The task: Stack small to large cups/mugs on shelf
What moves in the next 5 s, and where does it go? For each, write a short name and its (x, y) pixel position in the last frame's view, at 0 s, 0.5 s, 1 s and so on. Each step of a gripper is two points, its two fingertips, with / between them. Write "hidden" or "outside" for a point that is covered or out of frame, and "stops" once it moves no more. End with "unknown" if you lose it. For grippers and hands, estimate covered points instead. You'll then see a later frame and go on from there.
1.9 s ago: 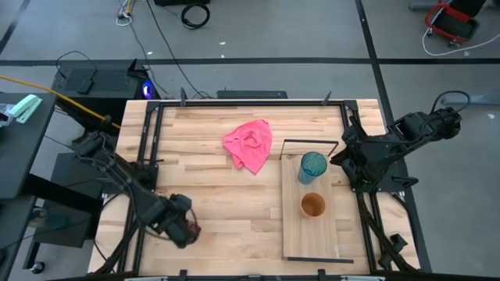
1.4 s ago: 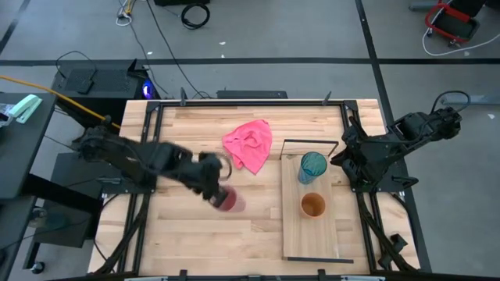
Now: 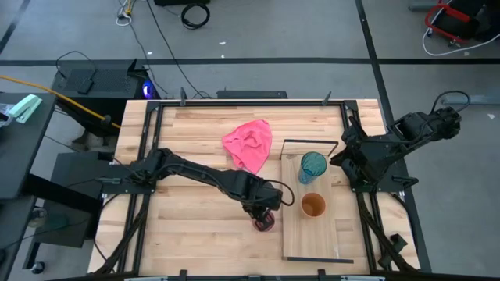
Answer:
robot's left gripper: (258, 211)/(258, 211) (253, 210)/(253, 210) (259, 212)/(260, 214) (258, 207)/(261, 211) (246, 184)/(249, 188) (228, 154)/(231, 158) (220, 127)/(223, 129) (229, 129)/(232, 131) (226, 147)/(229, 149) stops
robot's right gripper: (330, 163)/(331, 160) (327, 165)/(329, 162) (327, 165)/(328, 162) (326, 167)/(327, 164) (316, 171)/(316, 167) (291, 182)/(292, 179) (280, 193)/(280, 189) (271, 208)/(271, 203) (270, 214)/(271, 208) stops

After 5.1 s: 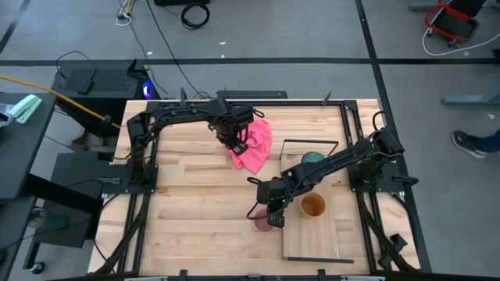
pink cup: (264, 220) (265, 215) (262, 208) (280, 198) (307, 226) (317, 237) (317, 237) (317, 239) stops
robot's right gripper: (267, 214)/(267, 210) (265, 207)/(265, 207) (260, 199)/(260, 199) (282, 183)/(282, 183) (308, 216)/(308, 216) (319, 224)/(319, 224) (318, 230)/(318, 230) (319, 229)/(319, 229) (317, 232)/(317, 232) stops

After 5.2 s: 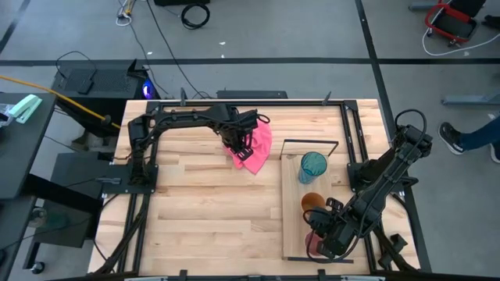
robot's left gripper: (236, 150)/(238, 152) (236, 150)/(238, 151) (234, 147)/(236, 149) (211, 133)/(213, 135) (214, 162)/(214, 166) (191, 150)/(190, 154) (156, 136)/(154, 140) (141, 132)/(139, 136) (144, 137)/(142, 141) (169, 151)/(167, 155) (178, 157)/(176, 161)
robot's right gripper: (316, 234)/(317, 231) (321, 231)/(322, 228) (335, 215)/(334, 212) (348, 203)/(345, 200) (362, 224)/(357, 220) (383, 192)/(378, 189) (401, 156)/(396, 153) (404, 150)/(399, 147) (399, 152)/(395, 149) (378, 162)/(374, 159) (358, 172)/(355, 169)

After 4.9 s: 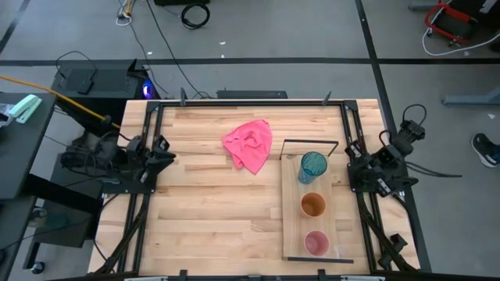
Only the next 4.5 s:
robot's left gripper: (176, 156)/(174, 159) (187, 164)/(185, 167) (191, 168)/(191, 172) stops
robot's right gripper: (360, 170)/(357, 167) (345, 182)/(342, 179) (329, 197)/(327, 194) stops

